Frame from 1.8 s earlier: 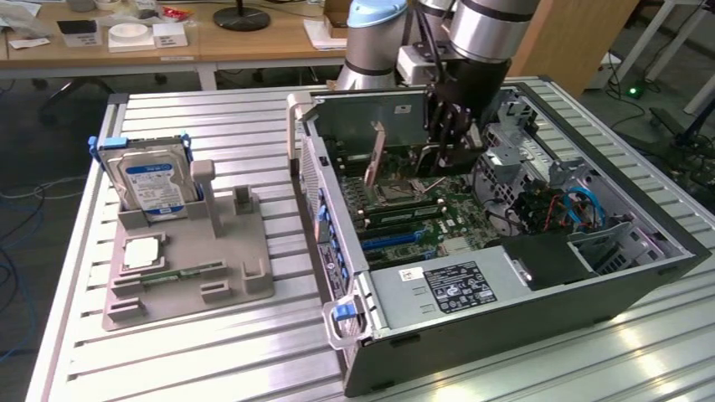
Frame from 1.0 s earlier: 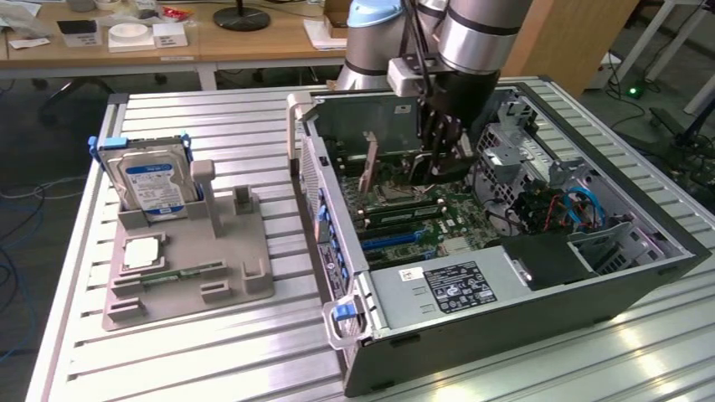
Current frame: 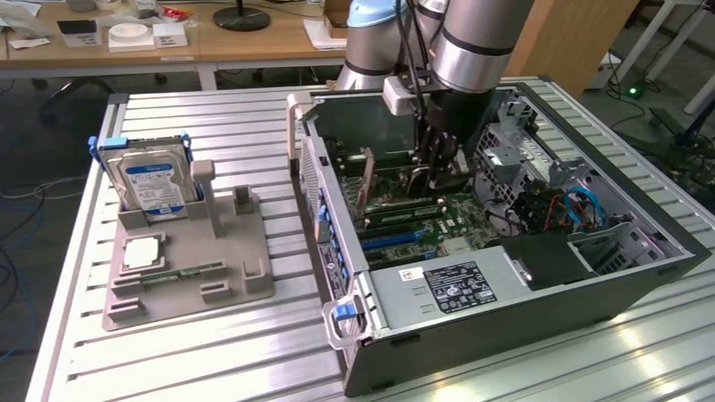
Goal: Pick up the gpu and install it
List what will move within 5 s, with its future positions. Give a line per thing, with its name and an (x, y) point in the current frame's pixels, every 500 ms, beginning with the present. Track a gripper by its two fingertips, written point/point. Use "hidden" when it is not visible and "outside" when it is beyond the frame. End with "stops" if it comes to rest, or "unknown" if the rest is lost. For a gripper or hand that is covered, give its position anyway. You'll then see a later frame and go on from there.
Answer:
graphics card with metal bracket: (414, 183) (412, 189) (409, 193) (407, 197) (406, 201) (404, 204) (402, 208) (400, 210) (398, 213) stops
gripper: (422, 186)/(427, 195) (417, 190)/(422, 200) (417, 195)/(421, 205) (416, 199)/(420, 209) (413, 202)/(417, 212) (414, 208)/(418, 218) (409, 211)/(413, 221) (408, 215)/(412, 225) (405, 218)/(409, 227) stops

